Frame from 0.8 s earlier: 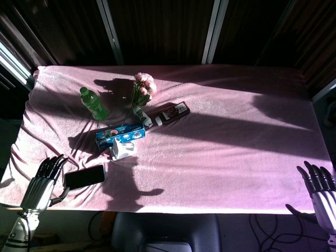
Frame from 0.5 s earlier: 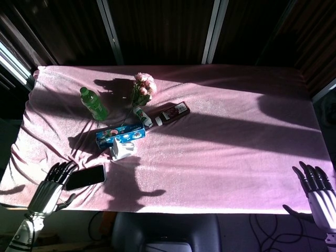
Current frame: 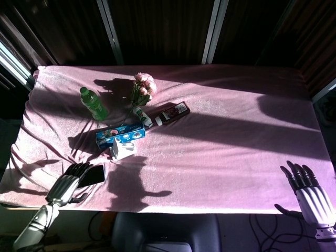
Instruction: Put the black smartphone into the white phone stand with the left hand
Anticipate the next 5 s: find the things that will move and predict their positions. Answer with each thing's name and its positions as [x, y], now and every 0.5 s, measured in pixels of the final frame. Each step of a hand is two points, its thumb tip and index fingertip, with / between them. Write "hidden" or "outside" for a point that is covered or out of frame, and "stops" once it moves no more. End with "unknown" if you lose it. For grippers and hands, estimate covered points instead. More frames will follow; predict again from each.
black smartphone: [85, 177] [85, 177] [84, 177] [81, 176] [82, 166] [82, 145] [102, 141] [112, 143] [114, 145] stops
left robot hand: [87, 194]/[93, 165] [93, 190]/[97, 163] [95, 187]/[98, 163] [92, 185]/[95, 163] [92, 174]/[90, 152] [87, 152]/[81, 130] [105, 149]/[100, 126] [114, 152]/[113, 130] stops
right robot hand: [275, 205]/[281, 166] [274, 205]/[280, 166] [274, 205]/[280, 167] [275, 206]/[281, 167] [275, 206]/[281, 167] [275, 211]/[280, 173] stops

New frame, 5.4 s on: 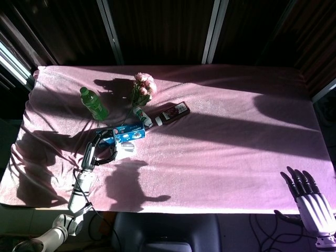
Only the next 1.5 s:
left robot hand: [116, 152]/[115, 130] [117, 153]/[116, 132] [115, 153]/[104, 123] [93, 158]/[82, 130]

